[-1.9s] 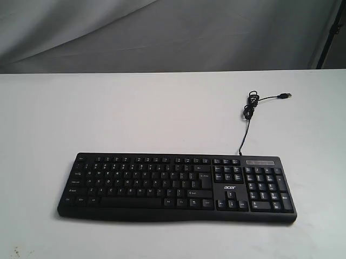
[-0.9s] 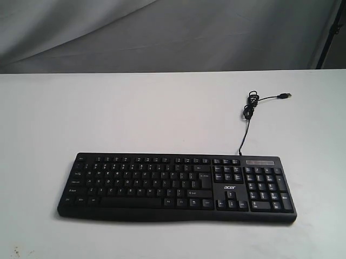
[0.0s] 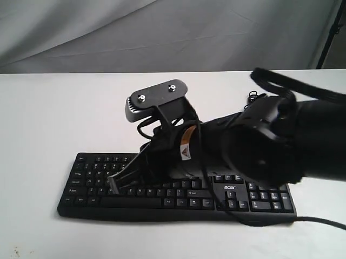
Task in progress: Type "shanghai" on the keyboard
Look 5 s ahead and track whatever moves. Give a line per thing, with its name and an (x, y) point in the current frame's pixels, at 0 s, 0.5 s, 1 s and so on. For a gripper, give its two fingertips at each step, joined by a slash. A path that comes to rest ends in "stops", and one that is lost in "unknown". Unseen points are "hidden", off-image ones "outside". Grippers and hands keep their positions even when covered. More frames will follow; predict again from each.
robot's right gripper: (140, 161)/(140, 161) (106, 156)/(106, 156) (91, 166)/(91, 166) (92, 180)/(92, 180) (92, 181)/(92, 181) (94, 184)/(94, 184) (95, 184)/(95, 184) (111, 164)/(111, 164) (130, 173)/(130, 173) (132, 176)/(132, 176) (134, 180)/(134, 180)

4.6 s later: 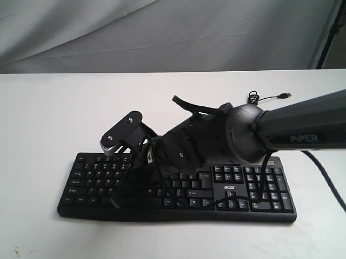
robot's right gripper: (132, 176)/(132, 176) (134, 180)/(134, 180) (105, 162)/(105, 162) (83, 175)/(83, 175) (84, 177)/(84, 177) (97, 164)/(97, 164) (137, 179)/(137, 179) (137, 183)/(137, 183) (139, 187)/(139, 187) (139, 188)/(139, 188) (136, 179)/(136, 179)

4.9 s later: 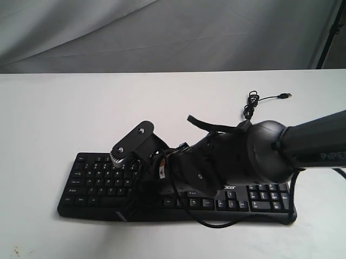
robot's right gripper: (138, 185)/(138, 185) (125, 176)/(125, 176) (126, 180)/(126, 180) (136, 182)/(136, 182) (133, 177)/(133, 177) (128, 169)/(128, 169) (86, 175)/(86, 175) (85, 178)/(85, 178) (87, 171)/(87, 171) (151, 160)/(151, 160) (152, 165)/(152, 165)

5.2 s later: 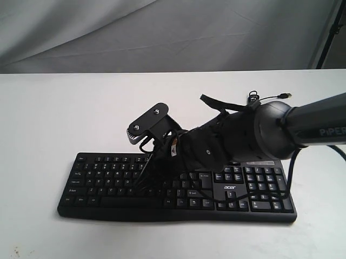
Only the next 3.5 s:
robot's right gripper: (152, 164)/(152, 164) (153, 170)/(153, 170) (157, 158)/(157, 158) (222, 198)/(222, 198) (288, 170)/(288, 170) outside outside outside

